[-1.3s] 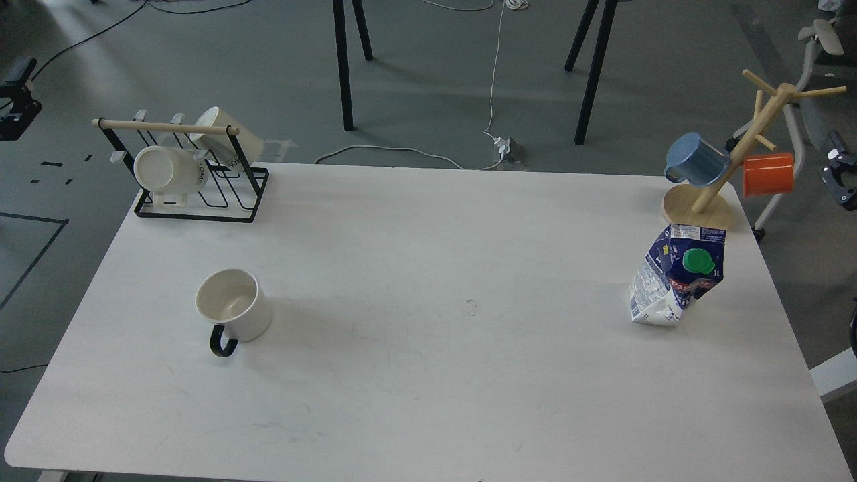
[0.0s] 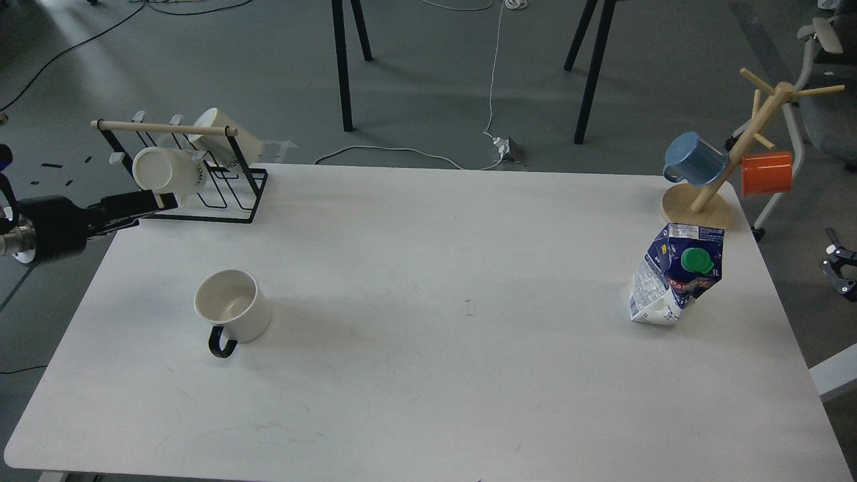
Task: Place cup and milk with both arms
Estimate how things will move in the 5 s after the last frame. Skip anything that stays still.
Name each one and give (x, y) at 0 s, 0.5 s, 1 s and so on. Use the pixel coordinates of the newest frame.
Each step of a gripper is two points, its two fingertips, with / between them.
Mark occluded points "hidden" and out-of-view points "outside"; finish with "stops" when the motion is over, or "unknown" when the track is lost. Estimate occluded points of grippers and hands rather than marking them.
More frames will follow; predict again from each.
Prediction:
white mug with black handle: (234, 308) (234, 308) (234, 308) (242, 311) (270, 318) (336, 331) (402, 345) (402, 350) stops
robot's left gripper: (164, 202)/(127, 220) (202, 273)/(160, 276) (223, 294)/(188, 295) (224, 297)/(223, 297) (243, 286)/(243, 286) (370, 291)/(370, 291) (386, 324)/(383, 323) (390, 331)/(376, 326) (389, 298)/(361, 303) (344, 226)/(331, 256) (336, 247)/(322, 277)
robot's right gripper: outside/(832, 229) outside/(832, 231) outside/(833, 236) outside/(837, 242) outside/(839, 245) outside/(834, 247) outside/(829, 254) outside/(830, 257) outside/(799, 272) (757, 334)/(697, 356) (714, 329)/(656, 347)

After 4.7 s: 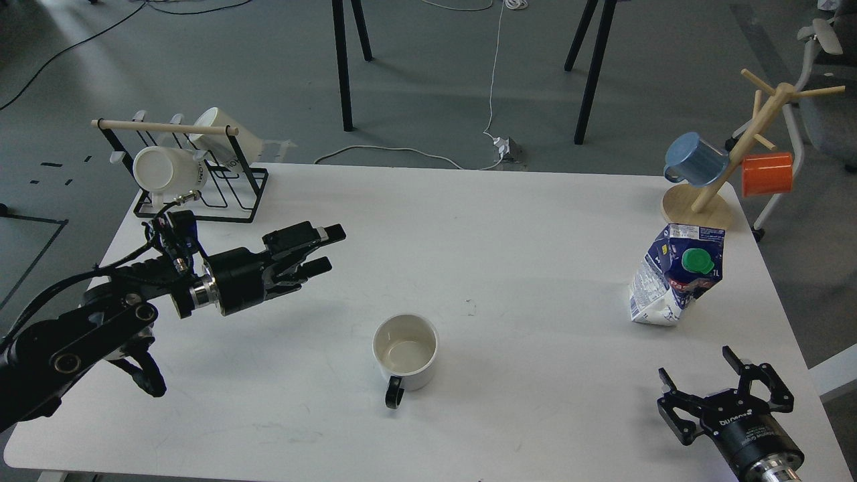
blue and white milk carton: (676, 274) (676, 274) (676, 274) (676, 274) (671, 273) (612, 293) (549, 315) (499, 334) (501, 336) stops
robot's left gripper: (338, 237)/(324, 267) (334, 259)/(320, 289) (333, 271)/(317, 299) (327, 280)/(310, 308) (323, 280)/(306, 307) (318, 281)/(300, 309) (317, 281)/(299, 309) (315, 283)/(296, 309) (315, 284)/(296, 310) (315, 282)/(295, 308) (251, 186)/(260, 228)
robot's right gripper: (719, 349)/(661, 368) (715, 312)/(656, 331) (720, 285)/(660, 302) (692, 281)/(660, 289) (682, 284)/(661, 289) (629, 266)/(609, 273) (522, 314)/(505, 327) (511, 337)/(492, 353) (535, 336)/(489, 374) (555, 382)/(511, 425) (710, 291)/(654, 327)

